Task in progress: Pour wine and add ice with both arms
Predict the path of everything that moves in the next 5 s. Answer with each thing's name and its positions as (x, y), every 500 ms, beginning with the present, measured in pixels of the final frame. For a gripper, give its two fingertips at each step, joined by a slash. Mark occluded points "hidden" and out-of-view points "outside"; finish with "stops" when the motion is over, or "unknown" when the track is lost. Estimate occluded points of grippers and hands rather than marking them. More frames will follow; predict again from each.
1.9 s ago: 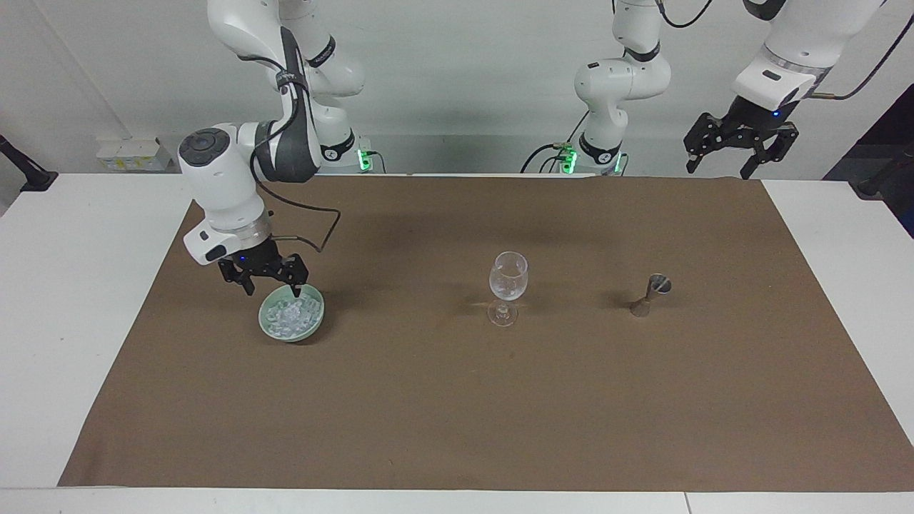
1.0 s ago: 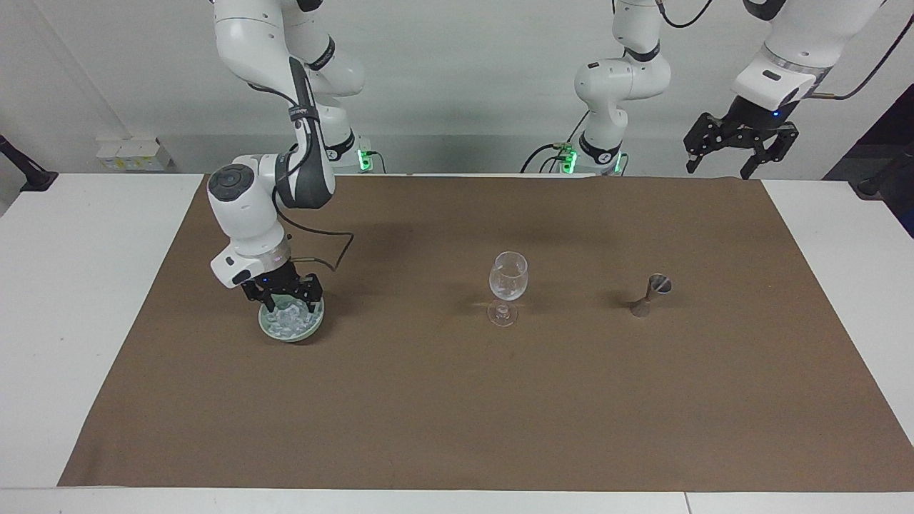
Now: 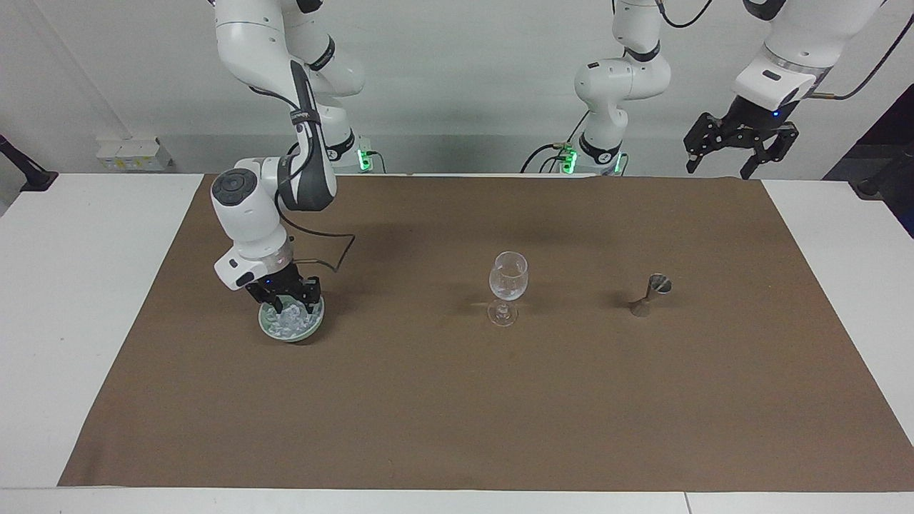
clear ice cube: (290, 310) (290, 310) (290, 310) (282, 303) (271, 292) (274, 279) (327, 259) (419, 232) (477, 238) (509, 242) (512, 255)
robot's right gripper: (281, 310)/(310, 311) (287, 311)/(300, 312) (288, 312)/(298, 312) (281, 305)/(291, 305) (268, 292)/(279, 292) (261, 276)/(273, 276) (325, 259)/(337, 259) (415, 233)/(427, 233) (474, 239)/(486, 239) (510, 241)/(521, 241) (507, 260)/(518, 259)

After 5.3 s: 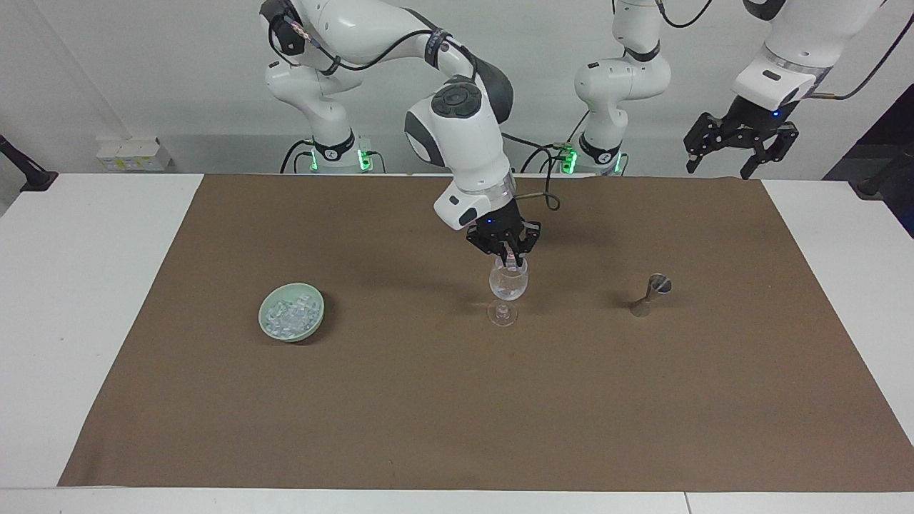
clear ice cube: (511, 263) (507, 273) (505, 282) stops
robot's right gripper: (508, 264)/(518, 264) (508, 265)/(520, 264) (507, 264)/(523, 263) (485, 258)/(510, 257) (397, 247)/(431, 248) (299, 223)/(347, 224) (265, 227)/(319, 227) (255, 215)/(308, 216) (245, 219)/(298, 219) (238, 214)/(290, 215) (241, 207)/(293, 208)

